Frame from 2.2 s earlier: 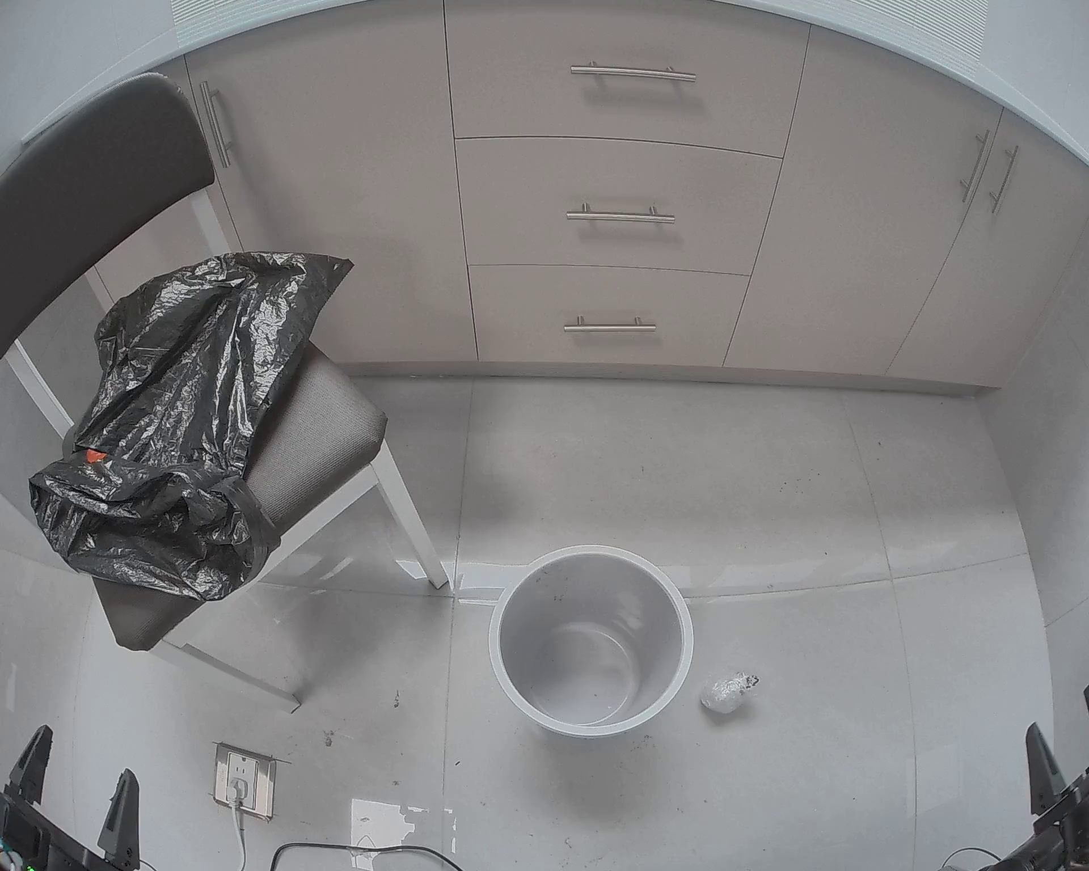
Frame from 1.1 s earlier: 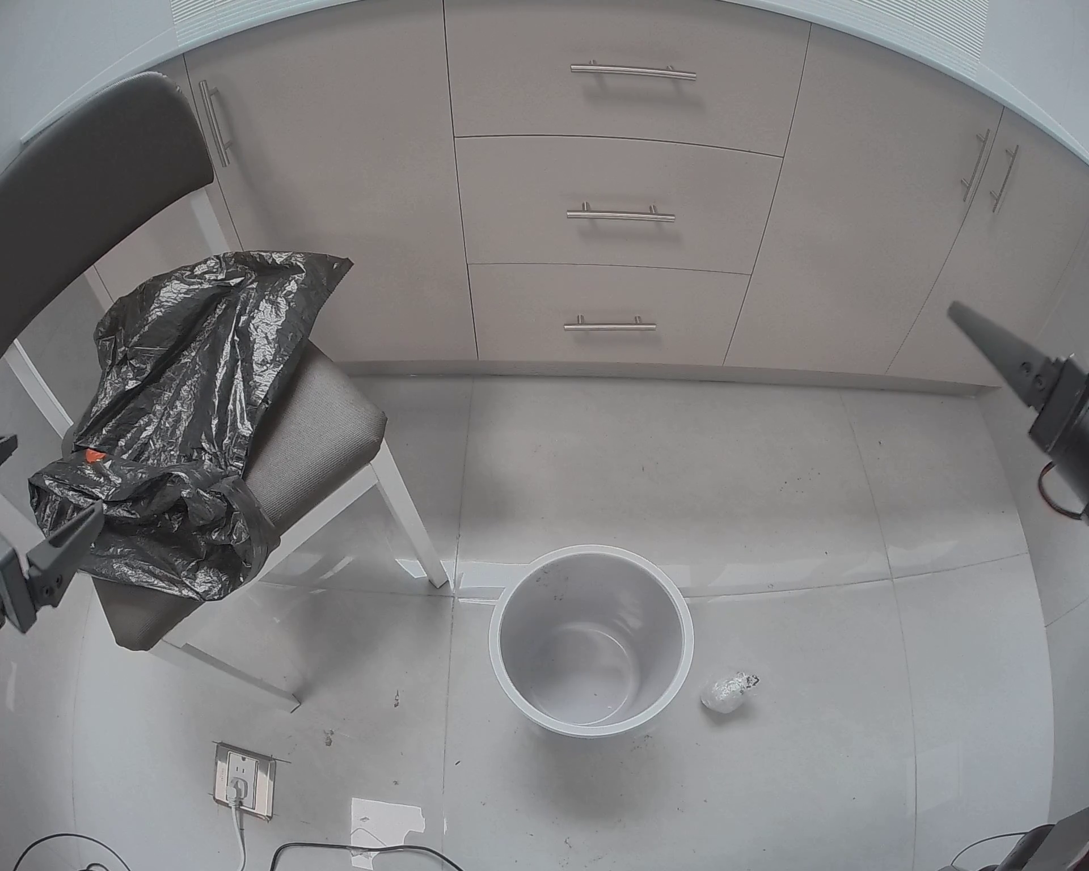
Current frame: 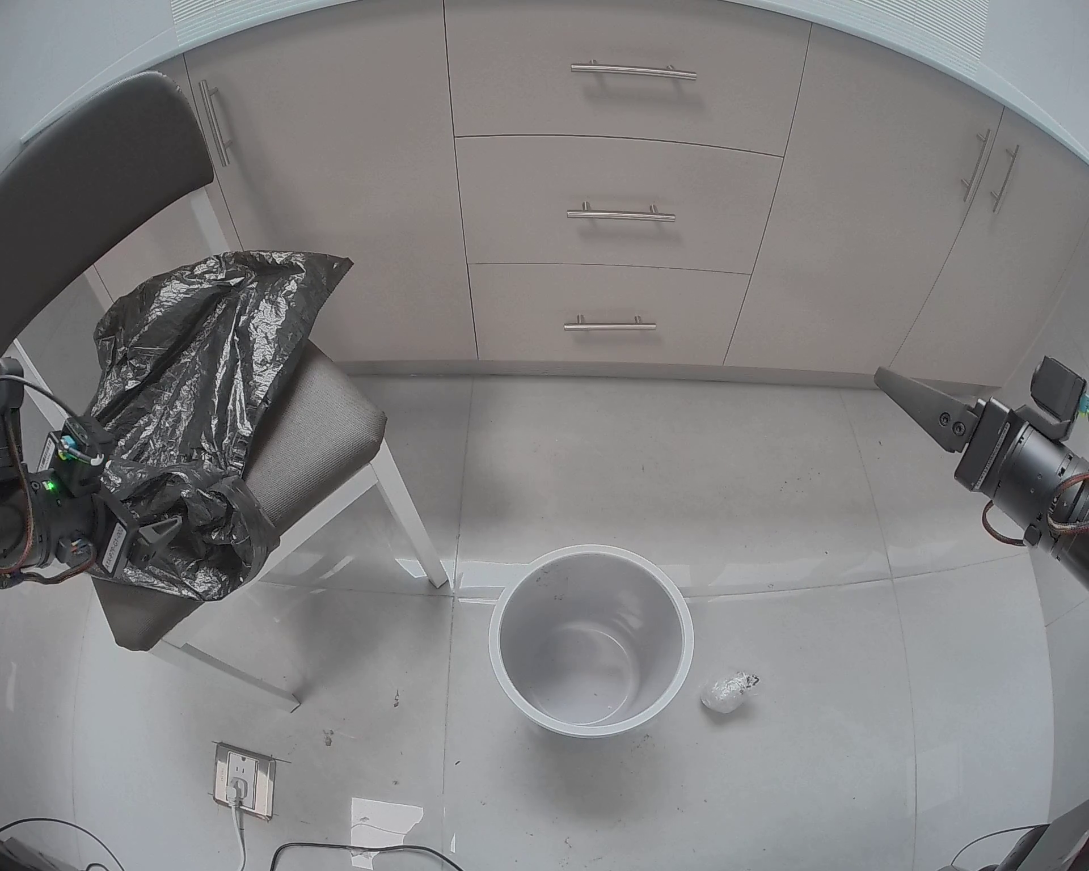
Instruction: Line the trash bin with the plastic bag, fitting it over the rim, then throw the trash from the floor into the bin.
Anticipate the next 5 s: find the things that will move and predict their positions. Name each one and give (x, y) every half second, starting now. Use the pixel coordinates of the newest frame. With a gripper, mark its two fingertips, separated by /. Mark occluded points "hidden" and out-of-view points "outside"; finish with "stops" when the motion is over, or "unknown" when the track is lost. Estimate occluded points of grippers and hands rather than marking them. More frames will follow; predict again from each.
black plastic bag: (184, 420) (185, 418) (187, 416) (188, 419) (194, 420) (218, 405) (292, 404) (430, 407) (489, 394) (519, 364) (568, 332)
robot's left gripper: (106, 449)/(173, 521) (136, 433)/(200, 494) (152, 447)/(215, 505) (167, 477)/(178, 487) (174, 473)/(177, 475) (180, 403)/(183, 401) (229, 411)/(229, 406) (363, 324)/(364, 317) (465, 300)/(468, 294) (485, 231)/(487, 224) (507, 200)/(510, 191)
robot's right gripper: (884, 375)/(934, 399) (872, 387)/(924, 410) (863, 395)/(916, 418) (859, 402)/(913, 424) (863, 399)/(916, 422) (861, 405)/(914, 426) (846, 423)/(901, 440) (754, 502)/(818, 497) (643, 646)/(721, 608) (581, 675)/(661, 632) (568, 648)/(653, 617)

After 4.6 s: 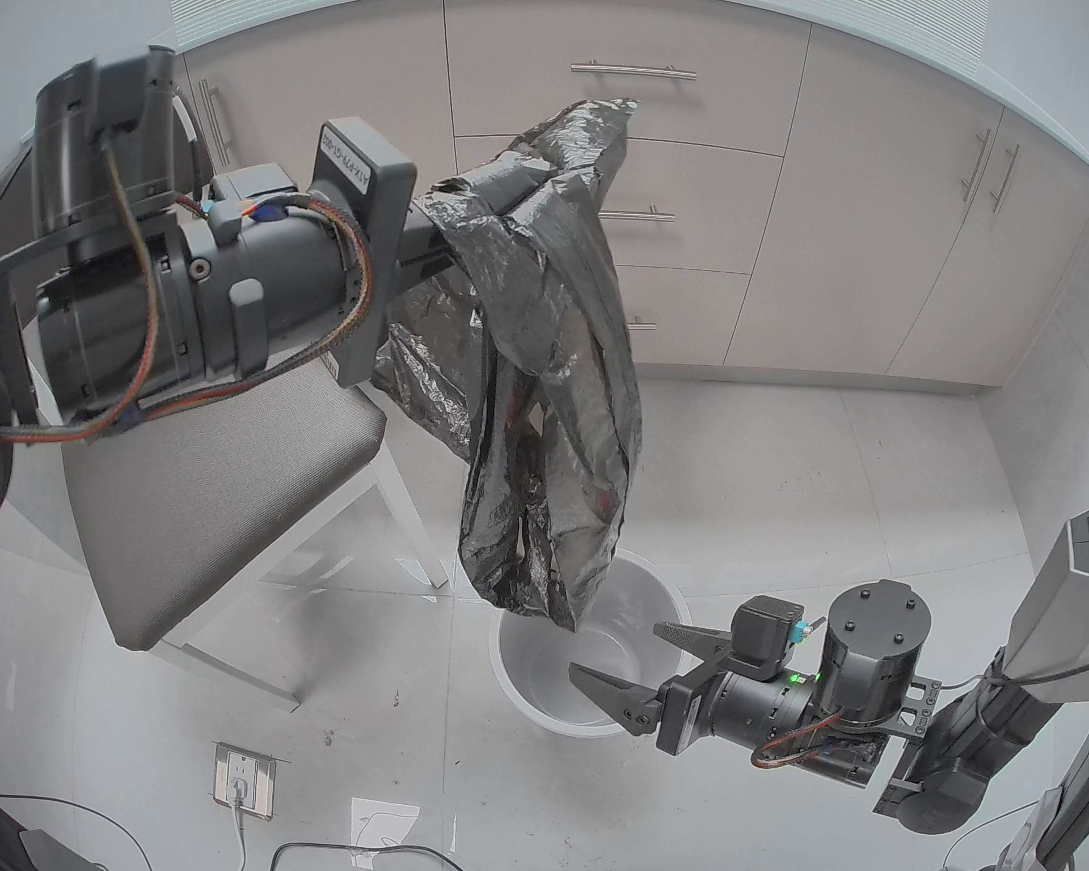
black plastic bag: (528, 356) (578, 327) (578, 349) (578, 354) (583, 391) (592, 488) (600, 579) (601, 610) (617, 610) (645, 605) (630, 613)
robot's left gripper: (495, 223)/(497, 216) (507, 199)/(510, 190) (510, 227)/(513, 218) (510, 230)/(513, 221) (495, 295)/(499, 287) (501, 463)/(505, 457) (516, 563)/(520, 559) (501, 590)/(504, 586) (532, 565)/(535, 561) (552, 569)/(555, 565) (551, 606)/(554, 602)
robot's right gripper: (578, 668)/(660, 628) (563, 658)/(649, 626) (548, 664)/(639, 632) (546, 628)/(641, 608) (621, 603)/(627, 602) (649, 669)/(654, 667) (665, 730)/(669, 728) (676, 729)/(680, 726) (695, 708)/(699, 705) (735, 712)/(739, 709) (721, 701)/(725, 698)

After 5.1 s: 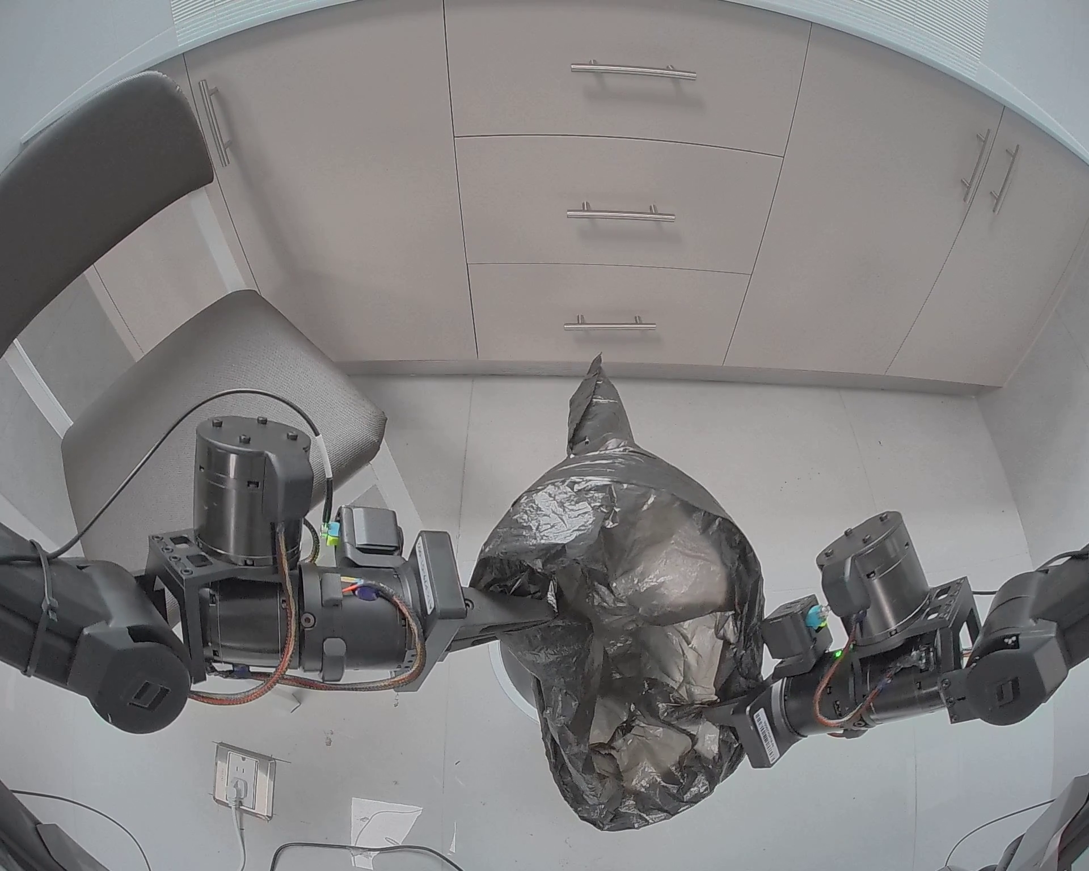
black plastic bag: (624, 616) (587, 653) (571, 664) (564, 668) (563, 667) (553, 655) stops
robot's left gripper: (546, 615)/(549, 612) (500, 650)/(503, 648) (471, 664)/(474, 662) (446, 680)/(449, 679) (445, 690)/(448, 689) (445, 691)/(448, 691) (452, 679)/(455, 679) stops
robot's right gripper: (711, 710)/(715, 707) (681, 740)/(685, 736) (669, 745)/(673, 742) (690, 743)/(694, 740) (689, 736)/(692, 733) (657, 764)/(724, 716) (647, 647)/(727, 604) (551, 454)/(646, 441) (541, 484)/(625, 472) (537, 561)/(622, 542) (536, 607)/(619, 589)

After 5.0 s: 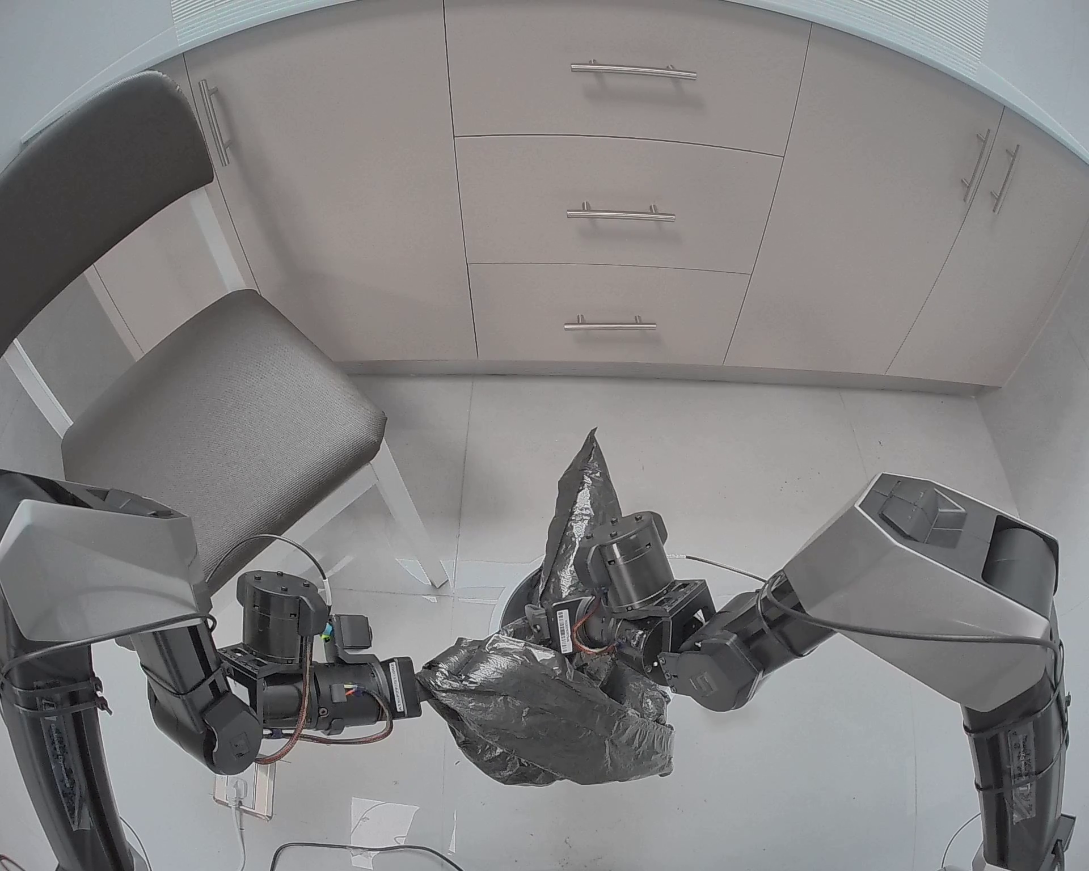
black plastic bag: (558, 655) (560, 653) (560, 652) (559, 652) (556, 665) (555, 677) stops
robot's left gripper: (458, 684)/(460, 684) (458, 686)/(460, 686) (458, 686)/(460, 686) (458, 685)/(461, 685) (458, 684)/(461, 684) (457, 684)/(460, 684) (457, 684)/(459, 684) (457, 685)/(460, 684) (457, 685)/(460, 685) (457, 684)/(459, 683) (455, 658)/(458, 657)
robot's right gripper: (536, 607)/(619, 589) (554, 542)/(639, 530) (565, 495)/(647, 490) (592, 504)/(616, 502) (601, 561)/(605, 561) (595, 620)/(598, 619) (605, 621)/(608, 620) (609, 634)/(612, 633) (578, 646)/(645, 622) (581, 633)/(658, 615) (575, 744)/(661, 699)

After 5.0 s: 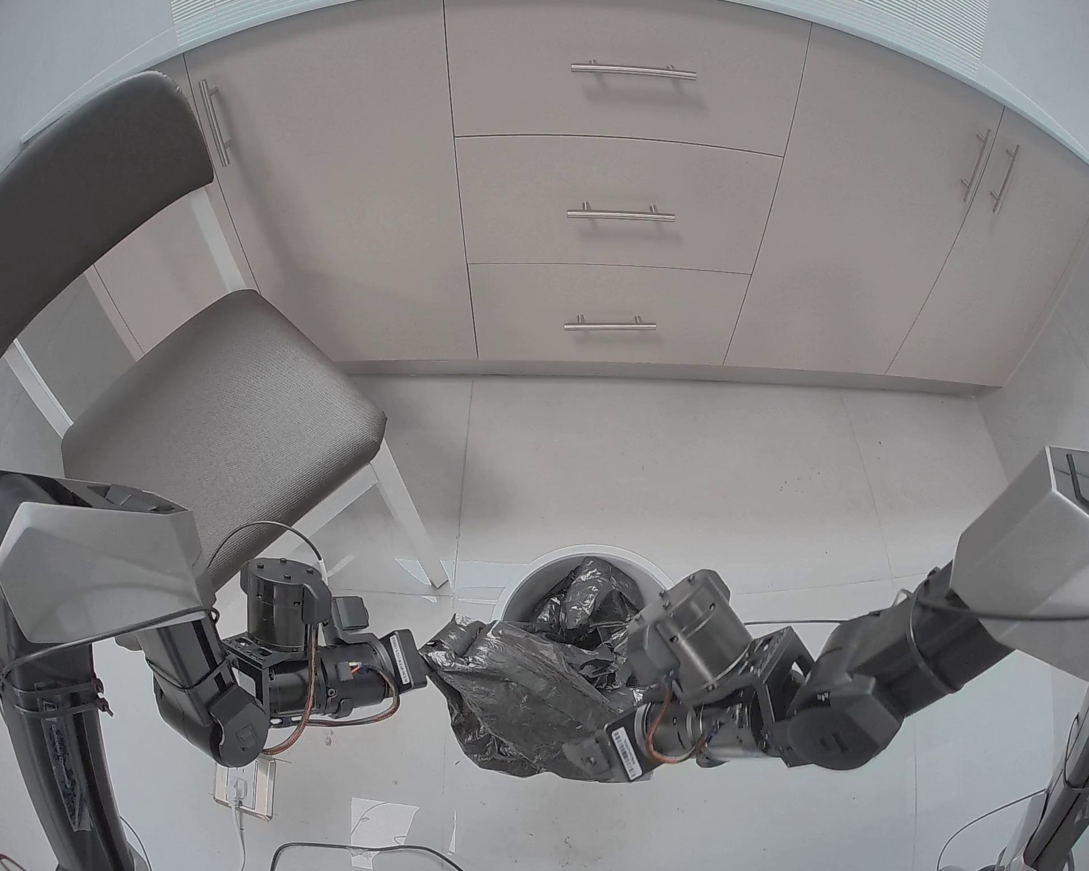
black plastic bag: (553, 677) (551, 672) (551, 673) (551, 673) (551, 670) (551, 669) (552, 669) (556, 671) (562, 665) (568, 659) (576, 650)
robot's left gripper: (455, 658)/(458, 657) (464, 640)/(466, 638) (464, 640)/(467, 639) (476, 632)/(478, 631) (478, 631)/(481, 630) (478, 626)/(480, 624) (478, 627)/(480, 626) (493, 628)/(496, 627) (520, 613)/(523, 612) (496, 604)/(499, 604) (492, 575)/(495, 575)
robot's right gripper: (575, 744)/(661, 699) (555, 738)/(641, 695) (581, 696)/(664, 659) (583, 688)/(666, 653) (560, 734)/(640, 689) (545, 736)/(624, 690) (578, 674)/(659, 635) (600, 645)/(681, 611) (619, 626)/(700, 597) (646, 611)/(727, 586) (670, 591)/(753, 572)

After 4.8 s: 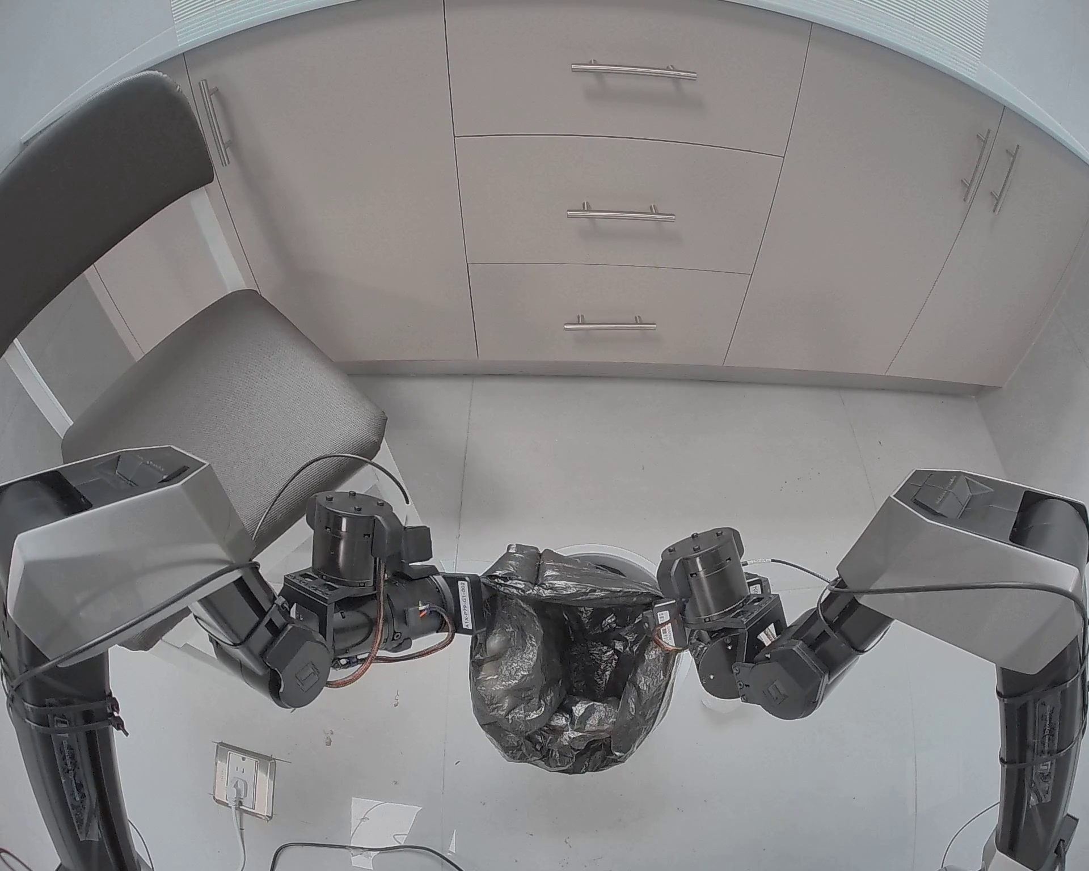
black plastic bag: (572, 655) (583, 644) (595, 632) (604, 627) (608, 621) (608, 618) stops
robot's left gripper: (493, 582)/(496, 583) (490, 570)/(493, 570) (491, 563)/(495, 563) (488, 580)/(492, 580) (487, 598)/(491, 598) (491, 591)/(494, 591) (477, 593)/(506, 594) (458, 574)/(526, 576) (464, 557)/(532, 557) stops
robot's right gripper: (662, 598)/(745, 576) (692, 575)/(773, 560) (698, 550)/(777, 540) (691, 520)/(770, 514) (665, 513)/(742, 509) (652, 507)/(725, 504) (651, 502)/(723, 499) (643, 497)/(716, 495) (621, 505)/(695, 495) (626, 491)/(698, 483) (636, 500)/(706, 493)

